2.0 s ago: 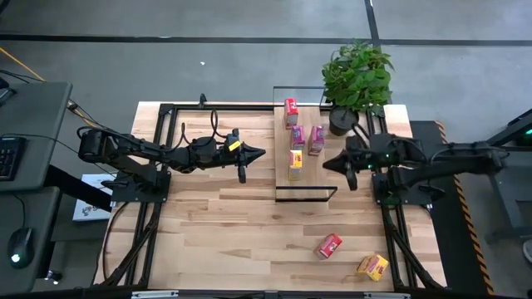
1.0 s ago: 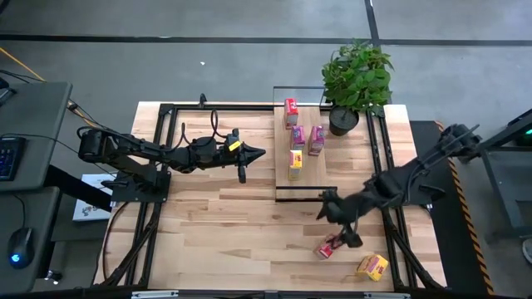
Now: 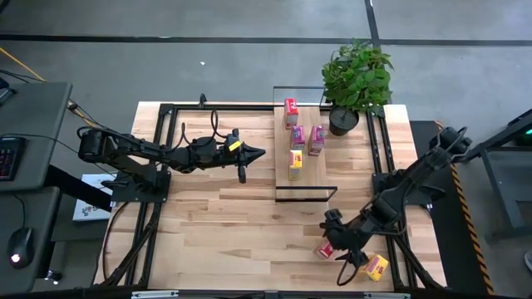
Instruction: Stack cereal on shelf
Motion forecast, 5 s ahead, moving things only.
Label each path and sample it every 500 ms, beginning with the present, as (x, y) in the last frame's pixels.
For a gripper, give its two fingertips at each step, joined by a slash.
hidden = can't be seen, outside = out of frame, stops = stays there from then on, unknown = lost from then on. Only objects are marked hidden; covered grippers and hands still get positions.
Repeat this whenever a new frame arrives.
red cereal box: (328, 247) (328, 247) (330, 248) (303, 178) (295, 141) (300, 125) (302, 115) stops
robot's right gripper: (335, 259)/(324, 237) (334, 258)/(323, 238) (331, 255)/(324, 244) (295, 214)/(292, 204) (297, 107)/(304, 100) (307, 99)/(314, 95) (305, 106)/(312, 102) (305, 108)/(312, 105) (306, 107)/(314, 105) (301, 110)/(308, 108) (300, 111)/(311, 108)

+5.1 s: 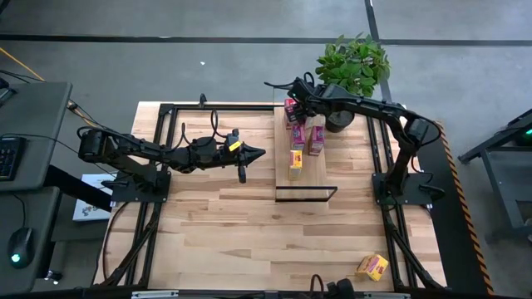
robot's left gripper: (266, 152)/(266, 152) (266, 152)/(266, 152) (266, 152)/(266, 152) (266, 152)/(266, 152) (265, 155)/(265, 155) (265, 154)/(265, 154) (266, 152)/(266, 152) (267, 163)/(267, 163) (265, 178)/(265, 178) stops
robot's right gripper: (300, 111)/(311, 108) (302, 112)/(314, 108) (302, 109)/(314, 105) (296, 110)/(307, 104) (289, 132)/(296, 123) (304, 170)/(304, 158) (328, 189)/(328, 177) (332, 215)/(324, 202) (344, 262)/(334, 247) (355, 277)/(362, 264) (379, 290)/(391, 281)

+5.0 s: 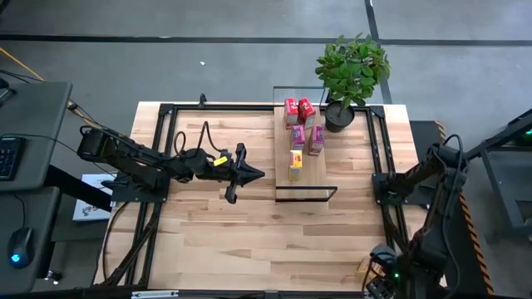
yellow cereal box: (372, 267) (372, 267) (372, 266) (372, 265) (372, 264) (370, 263) (359, 254) (345, 244) stops
robot's right gripper: (379, 290)/(391, 281) (378, 294)/(387, 282) (374, 291)/(383, 278) (372, 289)/(380, 277) (367, 284)/(375, 272) (364, 277)/(373, 266) (353, 265)/(361, 254) (338, 255)/(346, 244) (351, 269)/(359, 257) (342, 268)/(353, 256) (329, 248)/(342, 240)

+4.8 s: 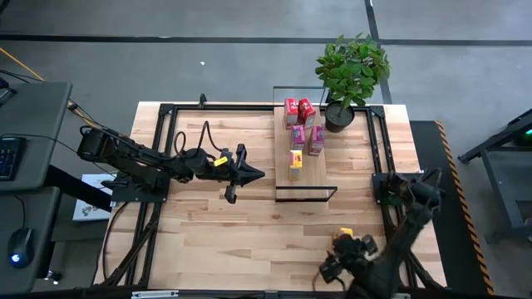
robot's right gripper: (330, 250)/(343, 243) (329, 248)/(341, 238) (354, 230)/(366, 224) (349, 235)/(361, 230) (345, 236)/(357, 231) (343, 241)/(354, 233) (342, 237)/(357, 228) (340, 240)/(357, 234) (337, 240)/(354, 234) (337, 241)/(354, 234) (345, 242)/(353, 237)

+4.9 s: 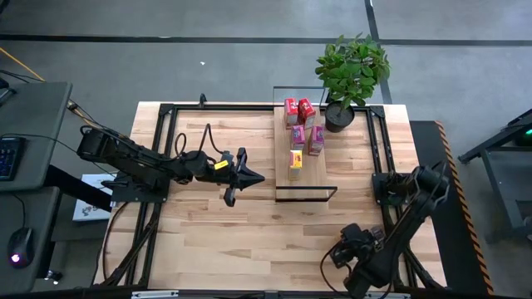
yellow cereal box: hidden hidden hidden (321, 163) (325, 166) (321, 170) (319, 169) (318, 167) (316, 169) stops
robot's right gripper: (345, 239)/(355, 234) (320, 244)/(323, 237) (302, 175)/(307, 170) (330, 158)/(336, 155) (325, 166)/(331, 164) (321, 169)/(327, 167) (319, 168)/(325, 166) (316, 168)/(326, 166) (316, 174)/(325, 171) stops

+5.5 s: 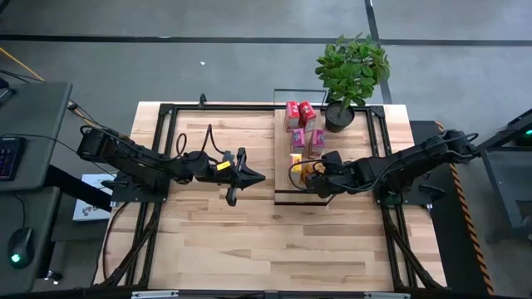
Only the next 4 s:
robot's right gripper: (311, 174)/(321, 171) (309, 179)/(323, 175) (310, 185)/(324, 179) (311, 186)/(323, 179) (319, 189)/(328, 178) (330, 184)/(340, 172) (330, 183)/(342, 171) (335, 180)/(337, 178) (331, 177)/(331, 177)

